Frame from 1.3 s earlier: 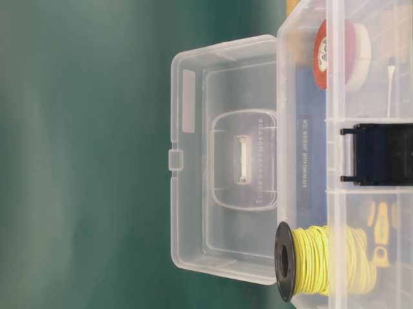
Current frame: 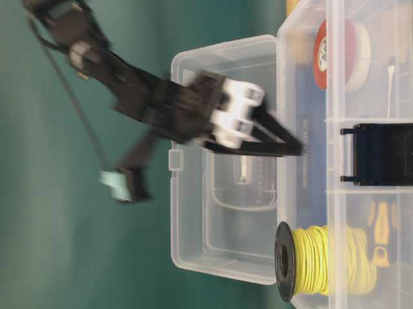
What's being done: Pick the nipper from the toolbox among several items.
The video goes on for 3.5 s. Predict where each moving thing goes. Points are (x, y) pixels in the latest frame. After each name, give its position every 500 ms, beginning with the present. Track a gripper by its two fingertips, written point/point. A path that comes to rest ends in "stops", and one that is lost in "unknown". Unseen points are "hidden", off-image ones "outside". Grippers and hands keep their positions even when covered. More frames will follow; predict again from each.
blue-handled scissors: hidden hidden hidden (237, 165) (221, 165) hidden hidden hidden
black robot gripper: (302, 153)/(301, 146) (342, 159)/(342, 153) (317, 159)/(316, 153) (237, 150)/(235, 141) (221, 144)/(219, 130) outside outside (166, 33)/(176, 5)

